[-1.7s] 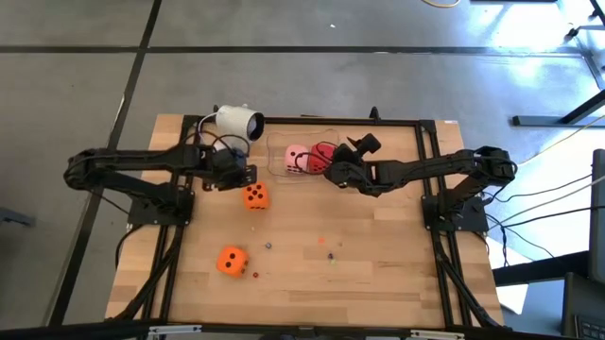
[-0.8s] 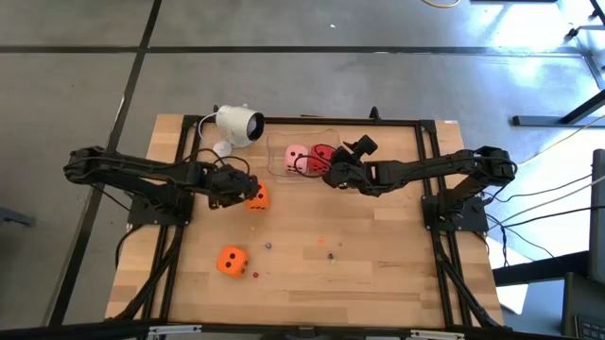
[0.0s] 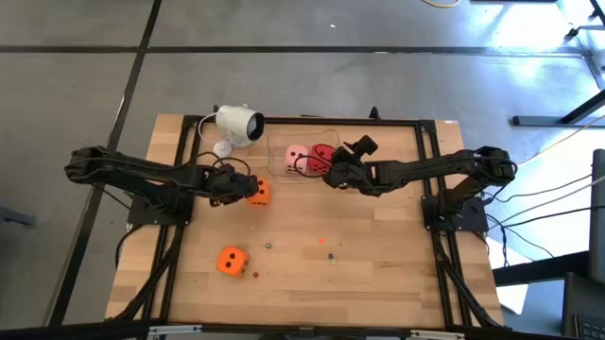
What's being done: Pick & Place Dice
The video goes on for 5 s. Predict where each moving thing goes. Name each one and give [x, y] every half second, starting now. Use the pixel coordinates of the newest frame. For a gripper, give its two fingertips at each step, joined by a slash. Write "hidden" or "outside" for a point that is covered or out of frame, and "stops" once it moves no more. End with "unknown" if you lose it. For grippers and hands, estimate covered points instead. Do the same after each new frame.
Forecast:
large orange die: [257, 192] [274, 189] [275, 195] [286, 181] [290, 153] [291, 144] [292, 140] [291, 143] [290, 146] stops
clear plastic container: [303, 155] [311, 150] stops
robot's left gripper: [245, 195]/[255, 192] [258, 199]/[264, 197] [264, 206]/[265, 206] [278, 192]/[279, 193] [282, 159]/[282, 159] [286, 152]/[287, 152] [284, 148]/[285, 149] [285, 150]/[285, 150] [287, 158]/[287, 158] [292, 172]/[294, 174] [302, 188]/[303, 192]

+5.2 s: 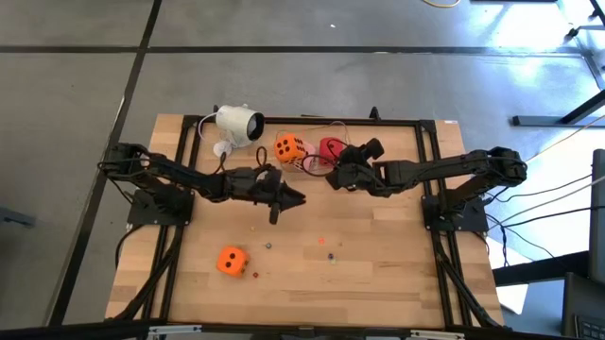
robot's left gripper: [306, 198]/[306, 202] [305, 205]/[304, 209] [295, 229]/[292, 233] [284, 223]/[283, 229] [284, 215]/[283, 221] stops
robot's right gripper: [335, 156]/[348, 146] [323, 161]/[334, 150] [309, 180]/[318, 167] [309, 219]/[313, 202] [324, 245]/[322, 228] [320, 248]/[322, 233] [319, 244]/[323, 231] [320, 247]/[325, 234] [319, 245]/[324, 232] stops

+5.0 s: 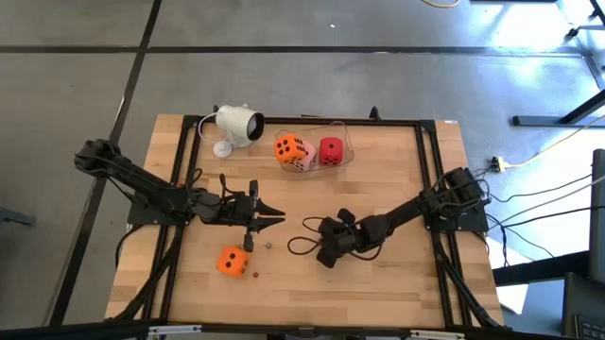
robot's left gripper: [284, 215]/[284, 219] [284, 216]/[284, 219] [284, 216]/[284, 219] [284, 216]/[284, 219] [284, 217]/[284, 220] [284, 217]/[284, 220] [283, 218]/[283, 221] [284, 214]/[284, 217] [273, 231]/[272, 233] [255, 209]/[255, 210] [245, 198]/[245, 198]
robot's right gripper: [321, 241]/[324, 235] [319, 236]/[321, 232] [319, 192]/[321, 189] [312, 159]/[314, 156] [311, 158]/[313, 156] [312, 160]/[316, 156] [306, 167]/[310, 161] [294, 179]/[295, 171] [303, 212]/[301, 201] [318, 240]/[314, 231] [344, 238]/[341, 231]

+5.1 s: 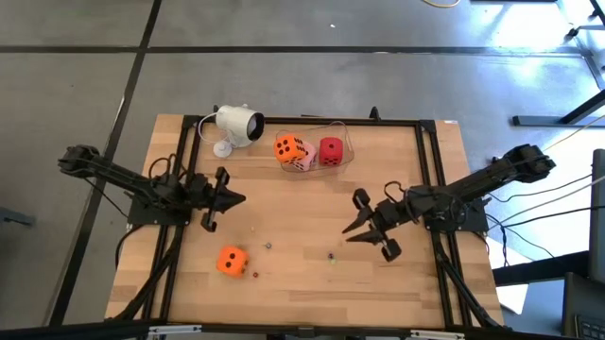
robot's right gripper: [346, 241]/[342, 233] [345, 247]/[341, 240] [343, 228]/[343, 221] [340, 265]/[339, 258] [329, 273]/[331, 266] [336, 269]/[339, 263] [336, 270]/[339, 262] [333, 270]/[341, 256] [334, 269]/[339, 255] [332, 265]/[338, 251] [330, 271]/[334, 257]

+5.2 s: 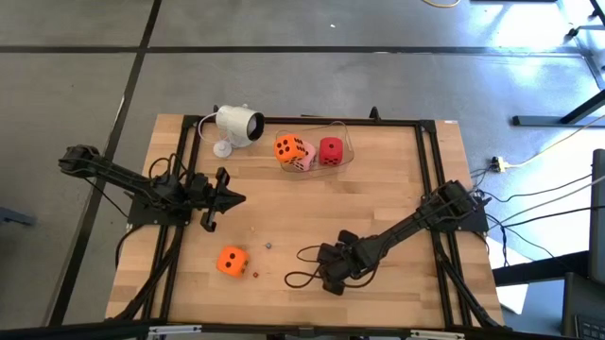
robot's right gripper: [330, 269]/[333, 259] [330, 268]/[332, 262] [329, 271]/[333, 261] [331, 271]/[334, 263] [331, 271]/[335, 264] [332, 272]/[335, 264] [333, 271]/[335, 265] [331, 270]/[332, 267] [316, 241]/[318, 238] [317, 196]/[319, 193] [320, 169]/[322, 166]

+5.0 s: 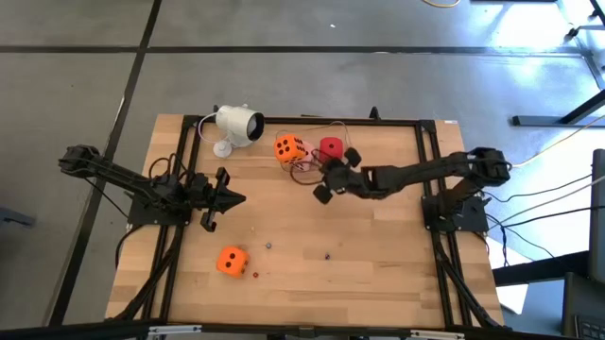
robot's right gripper: [320, 169]/[322, 166] [326, 155]/[328, 153] [324, 152]/[328, 148] [322, 155]/[327, 151] [319, 159]/[323, 155] [317, 163]/[321, 158] [316, 164]/[320, 158] [307, 210]/[309, 203] [310, 225]/[312, 217] [315, 249]/[317, 241] [321, 266]/[322, 258]

